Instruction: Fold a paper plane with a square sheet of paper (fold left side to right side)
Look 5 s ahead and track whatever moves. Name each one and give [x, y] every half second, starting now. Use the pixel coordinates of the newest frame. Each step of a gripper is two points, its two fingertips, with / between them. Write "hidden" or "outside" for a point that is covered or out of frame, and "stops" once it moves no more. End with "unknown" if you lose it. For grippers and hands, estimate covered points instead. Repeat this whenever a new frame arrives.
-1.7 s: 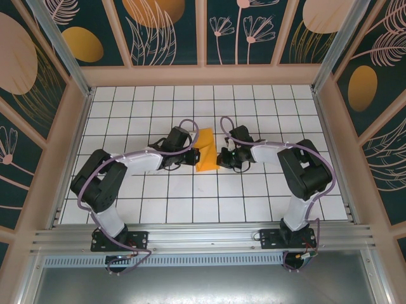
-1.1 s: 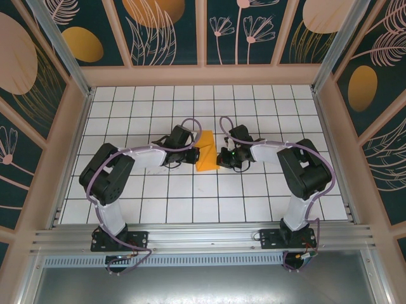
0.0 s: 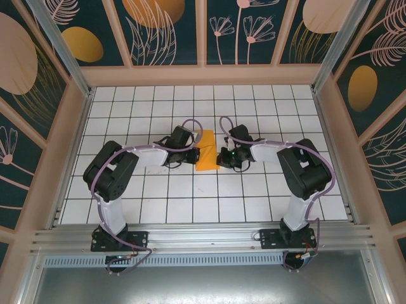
robot's left gripper: [197, 156]/[197, 156] [198, 156]/[198, 156] [198, 156]/[198, 156] [198, 156]/[198, 156] [197, 155]/[199, 156] [198, 153]/[201, 153] [202, 162]/[204, 162] [200, 165]/[201, 165] stops
robot's right gripper: [218, 164]/[218, 164] [218, 160]/[218, 160] [207, 147]/[207, 147] [205, 151]/[205, 151] [208, 153]/[208, 153] [208, 153]/[208, 153] [208, 153]/[208, 153] [208, 152]/[208, 153] [207, 151]/[207, 151] [202, 155]/[202, 155] [203, 156]/[204, 156]

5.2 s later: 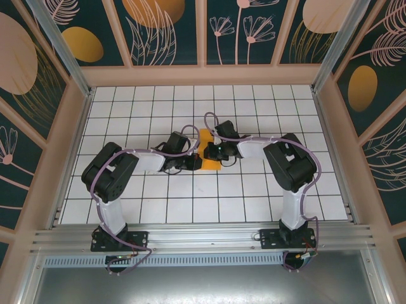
robot's left gripper: [201, 165]/[202, 165] [201, 164]/[202, 164] [202, 164]/[202, 164] [202, 164]/[202, 164] [202, 164]/[202, 164] [202, 164]/[202, 164] [202, 164]/[202, 164] [207, 157]/[207, 157] [210, 159]/[210, 159] [207, 160]/[208, 160] [204, 164]/[204, 164]
robot's right gripper: [205, 156]/[205, 156] [209, 155]/[210, 155] [217, 152]/[217, 152] [210, 150]/[210, 150] [218, 150]/[218, 150] [223, 144]/[223, 144] [214, 151]/[214, 151] stops

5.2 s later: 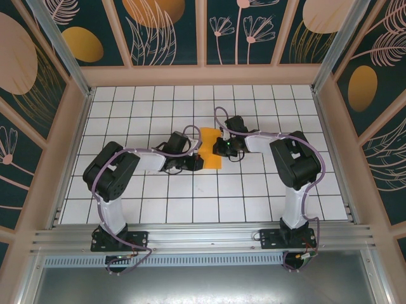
orange paper sheet: [210, 148] [210, 148] [210, 148] [210, 148] [210, 148] [209, 148] [212, 140] [210, 109] [203, 106] [204, 106] [196, 119]
robot's left gripper: [203, 165]/[203, 165] [201, 167]/[201, 167] [194, 169]/[194, 169] [195, 153]/[202, 153] [198, 150]/[199, 150] [197, 149]/[197, 149] [177, 138]/[192, 135] [187, 117]/[190, 116] [198, 117]/[198, 118] [197, 118]/[197, 118] [195, 134]/[196, 134]
robot's right gripper: [215, 152]/[215, 152] [215, 152]/[215, 152] [215, 152]/[215, 152] [218, 141]/[227, 143] [216, 147]/[225, 150] [208, 147]/[214, 149] [213, 138]/[213, 138] [216, 113]/[216, 113] [207, 114]/[207, 114] [213, 113]/[215, 111] [261, 119]/[282, 126]

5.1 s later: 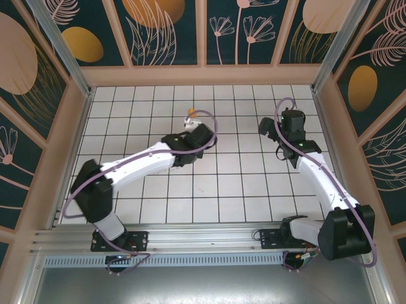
orange paper sheet: [193, 123] [192, 147] [201, 150] [203, 149] [203, 149] [203, 150] stops
robot's left gripper: [189, 142]/[189, 142] [188, 156]/[188, 156] [204, 151]/[213, 153] [195, 137]/[208, 136] [182, 140]/[191, 135] [184, 145]/[193, 140] [188, 151]/[197, 146] [191, 153]/[199, 149] [196, 154]/[197, 154] stops
robot's right gripper: [266, 123]/[287, 132] [268, 127]/[290, 135] [263, 130]/[284, 138] [239, 138]/[248, 141] [208, 135]/[215, 137] [207, 138]/[214, 140] [207, 139]/[214, 140] [207, 139]/[214, 140] [207, 137]/[218, 138] [198, 165]/[214, 155] [195, 175]/[206, 164]

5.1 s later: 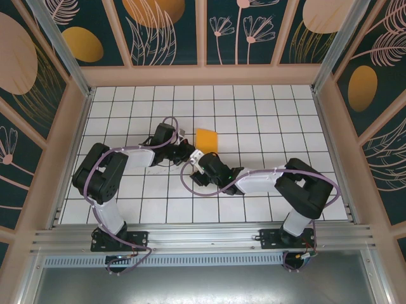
robot's left gripper: [197, 154]/[198, 154] [196, 155]/[198, 153] [191, 136]/[194, 135] [204, 139]/[205, 139] [203, 145]/[204, 145] [204, 145]/[204, 145] [204, 145]/[204, 145] [204, 145]/[204, 145] [204, 145]/[204, 145] [204, 141]/[206, 140] [205, 141]/[206, 141]
robot's right gripper: [194, 173]/[204, 162] [198, 166]/[198, 165] [199, 167]/[200, 167] [199, 165]/[199, 165] [203, 163]/[203, 163] [209, 157]/[209, 157] stops

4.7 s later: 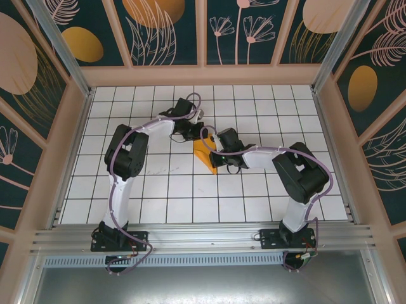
robot's left gripper: [205, 137]/[207, 137] [204, 141]/[206, 141] [205, 141]/[206, 141] [205, 141]/[206, 141] [205, 141]/[206, 141] [205, 141]/[206, 141] [201, 140]/[206, 139] [199, 139]/[200, 139] [204, 150]/[205, 149] [202, 155]/[203, 155] [201, 157]/[202, 157]

